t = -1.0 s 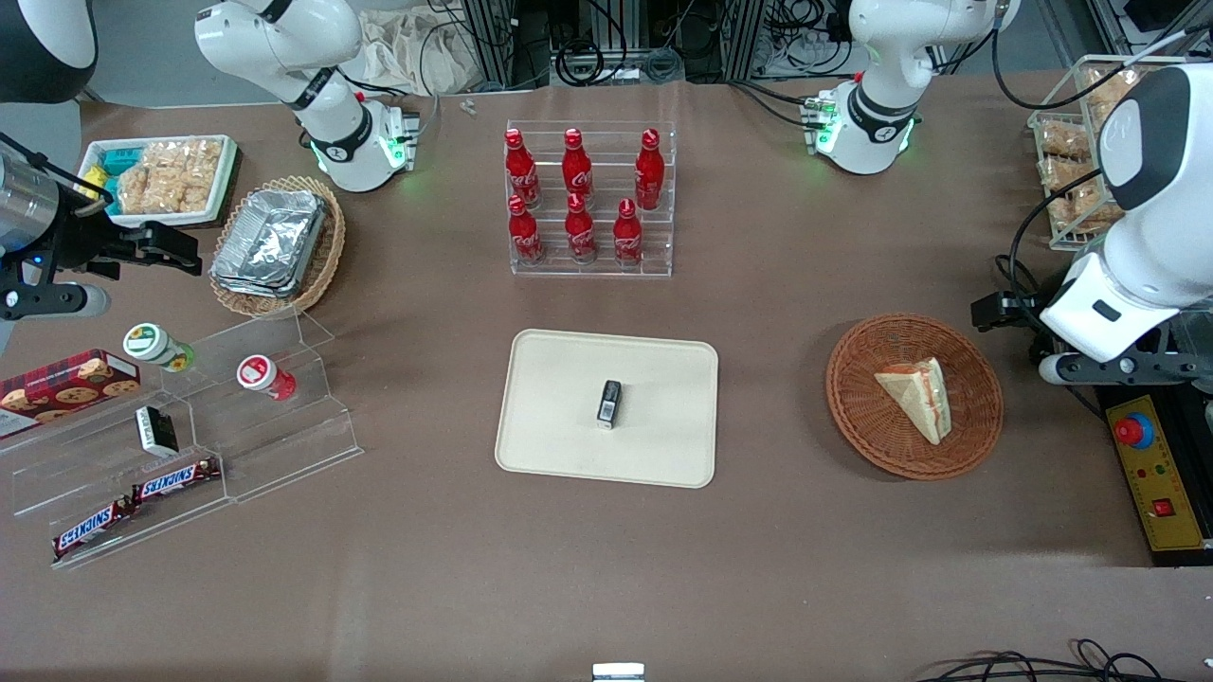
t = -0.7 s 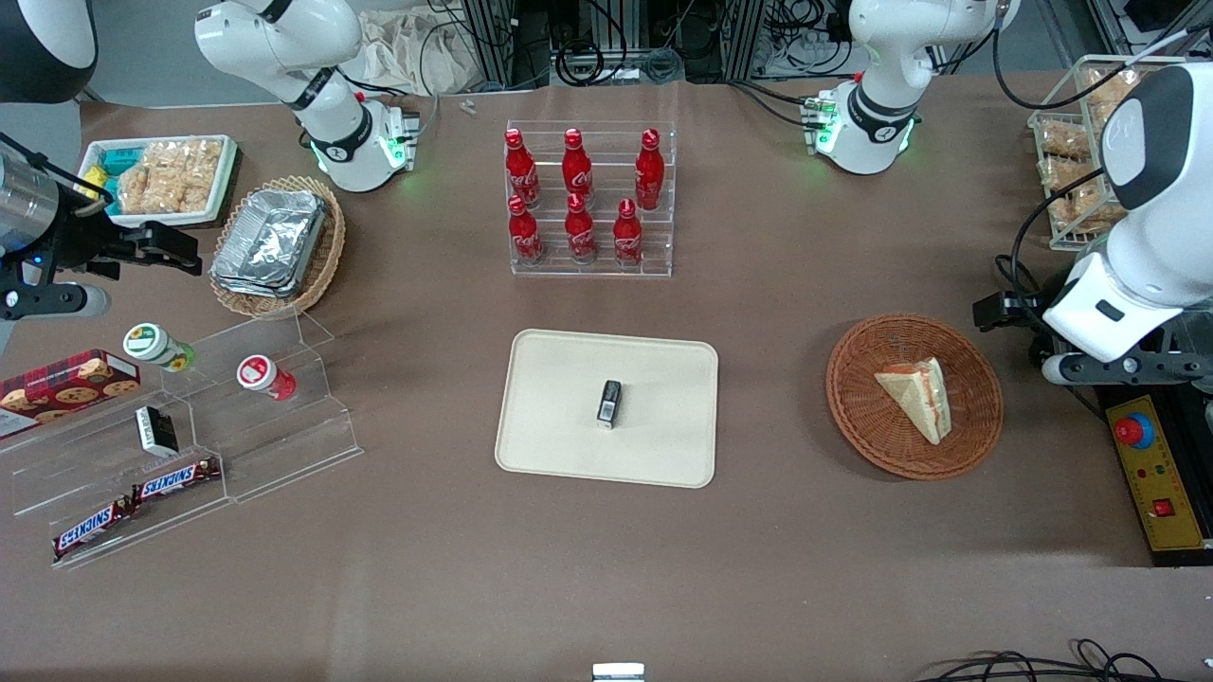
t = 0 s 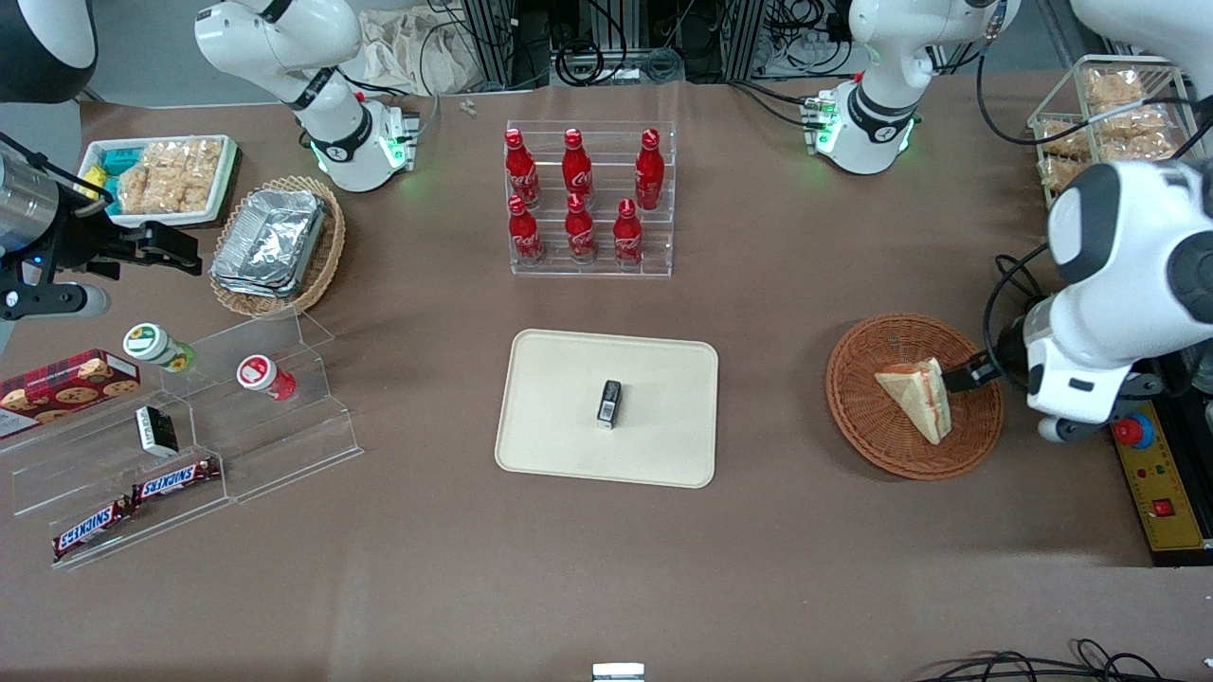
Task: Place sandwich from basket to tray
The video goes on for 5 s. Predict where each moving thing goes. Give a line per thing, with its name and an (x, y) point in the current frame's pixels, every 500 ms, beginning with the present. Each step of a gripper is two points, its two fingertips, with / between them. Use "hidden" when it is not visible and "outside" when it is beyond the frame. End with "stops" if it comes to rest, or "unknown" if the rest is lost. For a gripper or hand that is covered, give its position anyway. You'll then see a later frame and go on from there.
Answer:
triangular sandwich: (917, 396) (917, 396) (917, 396) (917, 396) (917, 396) (927, 382) (855, 366) (778, 374) (703, 390) (685, 398) (677, 412)
gripper: (955, 388)/(1009, 356) (915, 413)/(959, 382) (914, 410)/(955, 380) (908, 407)/(946, 378) (905, 407)/(939, 382) (923, 388)/(939, 377) (873, 352)/(886, 349) (716, 354)/(727, 355) (704, 374)/(714, 375) (685, 383)/(694, 385) (674, 405)/(684, 407)

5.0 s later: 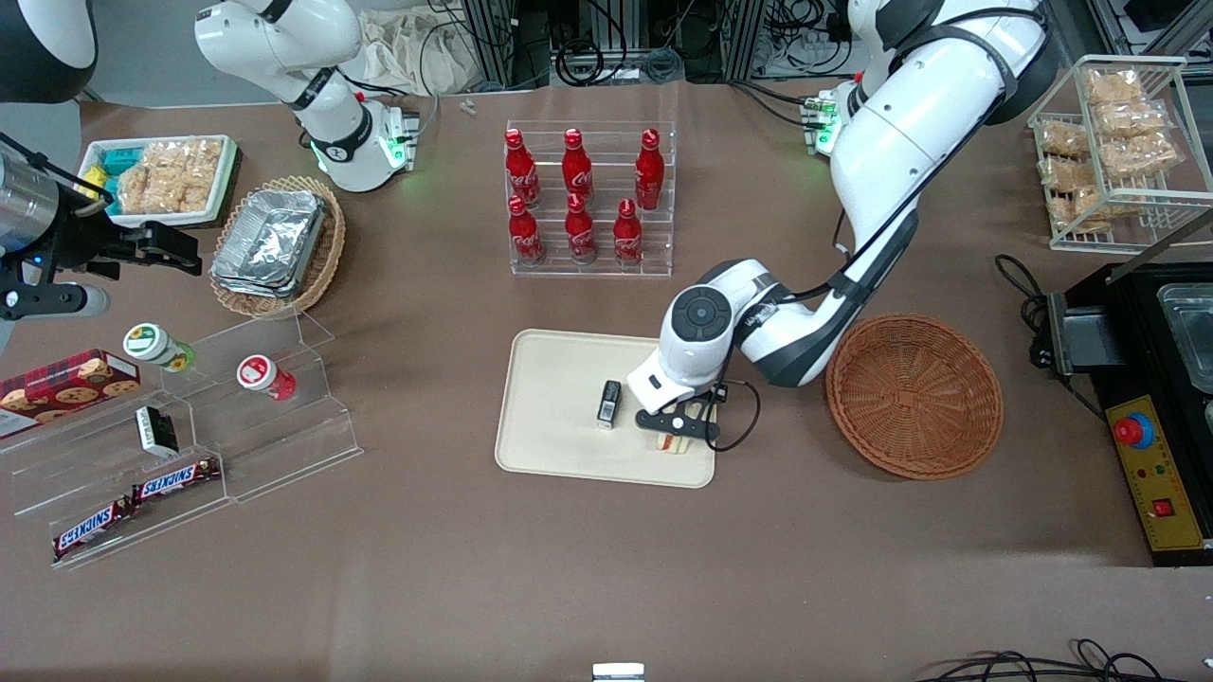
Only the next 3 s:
gripper: (674, 406)/(685, 408) (671, 414)/(712, 420) (699, 372)/(762, 371) (798, 341)/(868, 333) (857, 303)/(930, 289) (982, 279)/(1058, 276) unknown

